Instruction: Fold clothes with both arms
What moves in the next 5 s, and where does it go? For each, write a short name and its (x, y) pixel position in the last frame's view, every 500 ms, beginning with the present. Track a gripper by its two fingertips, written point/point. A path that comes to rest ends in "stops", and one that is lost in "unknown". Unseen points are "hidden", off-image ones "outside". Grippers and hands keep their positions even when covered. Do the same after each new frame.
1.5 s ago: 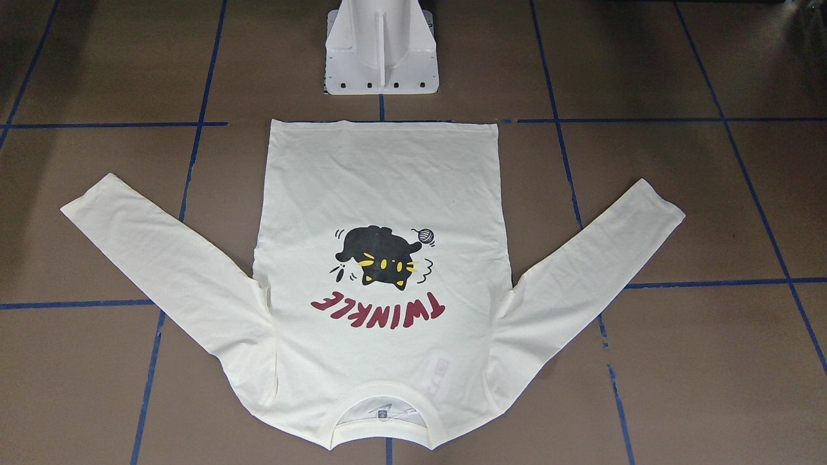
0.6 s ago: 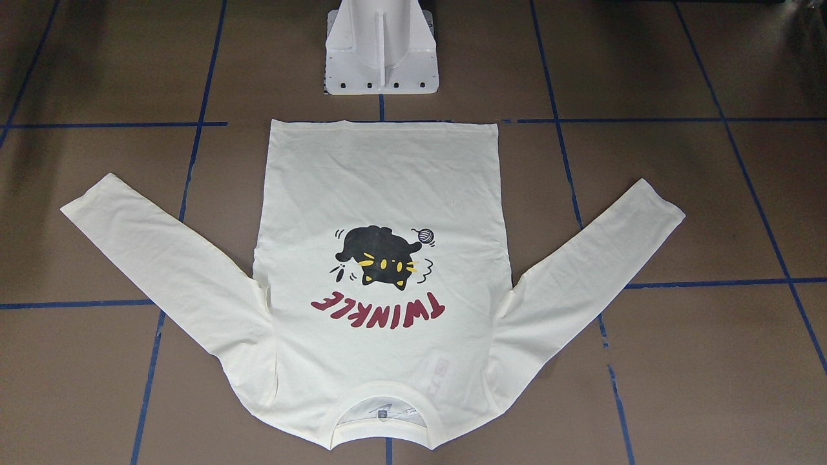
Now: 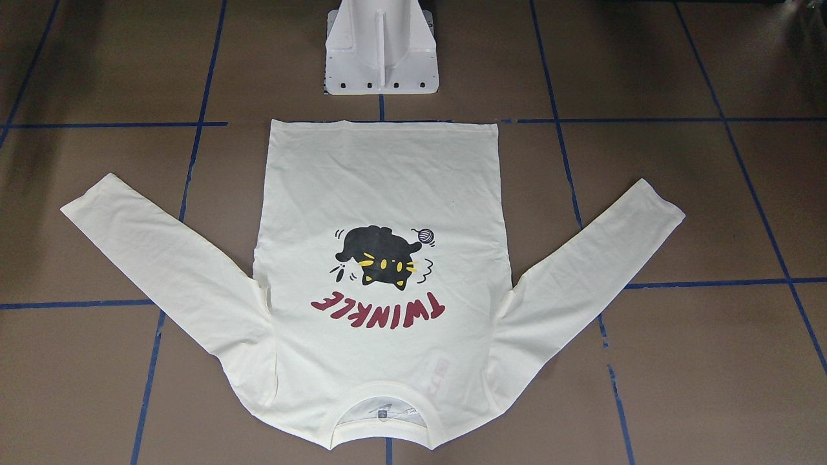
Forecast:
robot's right gripper: outside (0, 210)/outside (72, 207)/(33, 213) (78, 210)/(48, 215) (73, 212)/(59, 215) (72, 213)/(66, 214) (76, 210)/(55, 214) (72, 211)/(60, 213) (71, 211)/(64, 213) (76, 212)/(76, 212) (95, 205)/(95, 205)

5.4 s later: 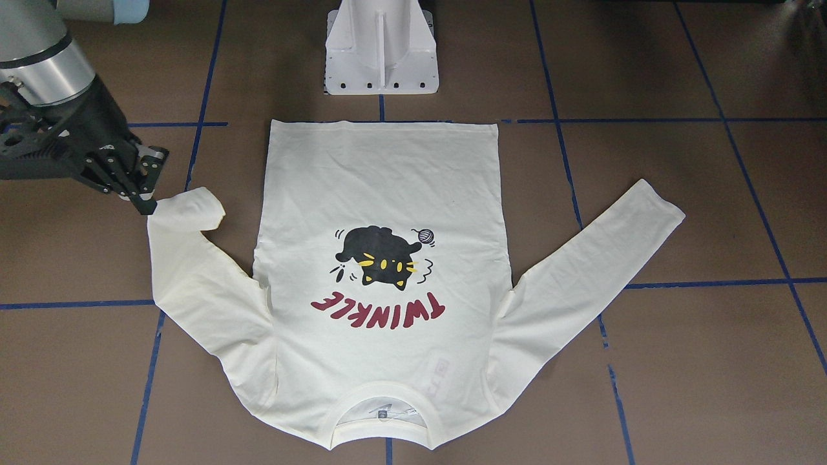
white long-sleeved cat shirt: (386, 284) (398, 285) (407, 285) stops
robot's left gripper: outside outside outside outside outside outside outside/(782, 221) (734, 226)/(689, 200) (682, 207)/(644, 183) (668, 201)/(633, 178) (659, 198)/(635, 182)
robot's right gripper: (153, 212)/(152, 212) (267, 221)/(267, 221) (433, 247)/(433, 247) (503, 271)/(501, 271) (546, 270)/(502, 269) (493, 290)/(428, 280) (279, 317)/(209, 317) (74, 311)/outside (13, 281)/outside (10, 268)/outside (9, 262)/outside

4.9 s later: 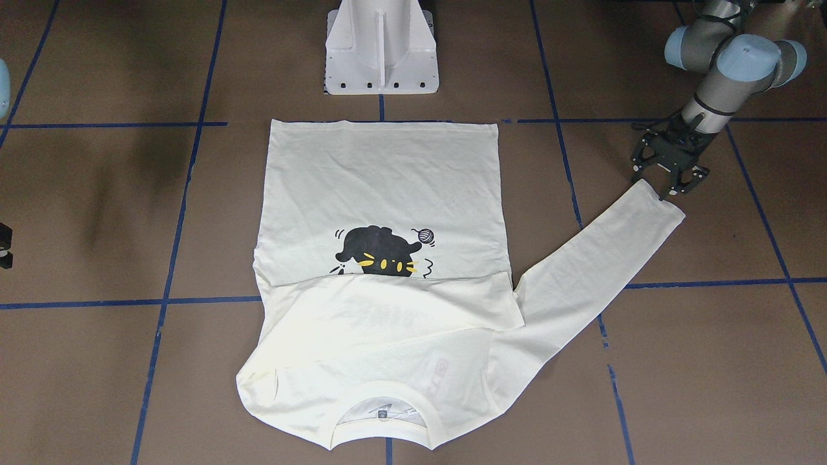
white long-sleeved cat shirt: (408, 285) (408, 285) (408, 287) (401, 287) (391, 288) (386, 287) stops
robot's left gripper: (663, 199)/(633, 179) (649, 190)/(643, 186) (645, 198)/(644, 197) (618, 252)/(617, 252) (484, 275)/(482, 275) (334, 272)/(333, 272) (308, 264)/(307, 264) (281, 260)/(280, 259) (288, 261)/(242, 244) (398, 291)/(345, 265) (576, 329)/(521, 294)
robot's right gripper: (9, 263)/outside (9, 260)/outside (7, 258)/outside (5, 256)/outside (4, 257)/outside (5, 257)/outside (4, 257)/outside (4, 257)/outside (17, 260)/outside (98, 264)/(26, 283) (222, 259)/(158, 272)

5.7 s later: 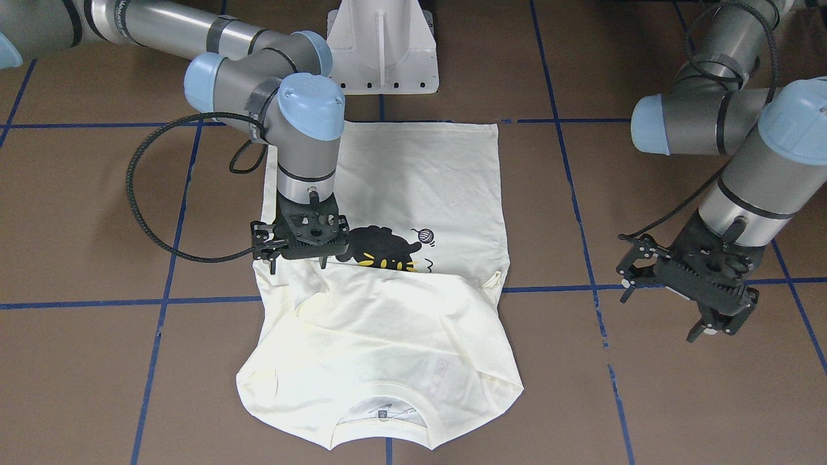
robot's left gripper: (687, 338)/(627, 302) (689, 336)/(629, 301) (688, 335)/(629, 300) (688, 335)/(629, 301) (686, 335)/(628, 300) (684, 335)/(625, 301) (681, 336)/(622, 302) (671, 325)/(613, 293) (615, 233)/(563, 210) (537, 162)/(493, 149) (496, 131)/(462, 127)
robot's right gripper: (318, 267)/(273, 272) (332, 279)/(292, 282) (336, 290)/(301, 292) (332, 288)/(300, 289) (322, 289)/(298, 291) (306, 297)/(291, 298) (265, 309)/(250, 312) (276, 308)/(225, 322) (286, 229)/(230, 238) (294, 154)/(248, 157) (302, 130)/(265, 131)

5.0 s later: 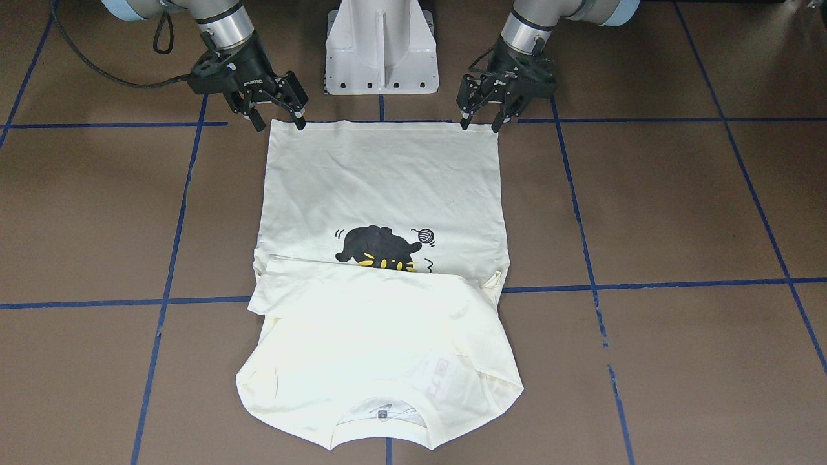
robot's left gripper: (496, 131)/(462, 127) (493, 137)/(472, 137) (502, 137)/(481, 138) (500, 133)/(480, 133) (498, 133)/(481, 133) (497, 132)/(482, 132) (495, 131)/(482, 132) (486, 129)/(485, 129) (477, 126)/(476, 126) (469, 125)/(469, 125) (468, 125)/(468, 125)
robot's right gripper: (302, 130)/(265, 131) (301, 129)/(264, 130) (301, 129)/(264, 130) (301, 130)/(264, 130) (300, 130)/(263, 131) (300, 131)/(263, 131) (300, 131)/(263, 131) (299, 132)/(262, 132) (293, 135)/(260, 129) (289, 128)/(261, 122) (284, 131)/(259, 124)

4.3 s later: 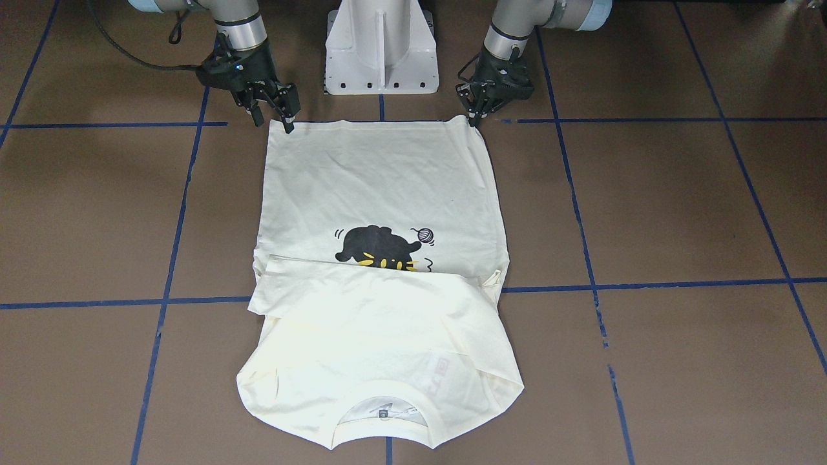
white long-sleeved cat shirt: (380, 287) (380, 287) (380, 287) (379, 279) (374, 242) (371, 218) (370, 227) (370, 236) (370, 243) (370, 248) (371, 252)
robot's left gripper: (471, 125)/(470, 125) (469, 125)/(468, 125) (468, 125)/(468, 125) (468, 125)/(468, 125) (464, 106)/(463, 106) (470, 23)/(469, 23) (481, 45)/(480, 45) (493, 142)/(492, 142) (499, 219)/(497, 219) (505, 271)/(504, 271) (501, 286)/(499, 286)
robot's right gripper: (290, 131)/(263, 124) (286, 129)/(259, 122) (282, 132)/(262, 126) (273, 131)/(272, 130) (269, 115)/(268, 114) (239, 28)/(239, 28) (243, 42)/(242, 42) (242, 133)/(241, 132) (225, 216)/(224, 216) (226, 260)/(225, 260) (229, 278)/(228, 277)

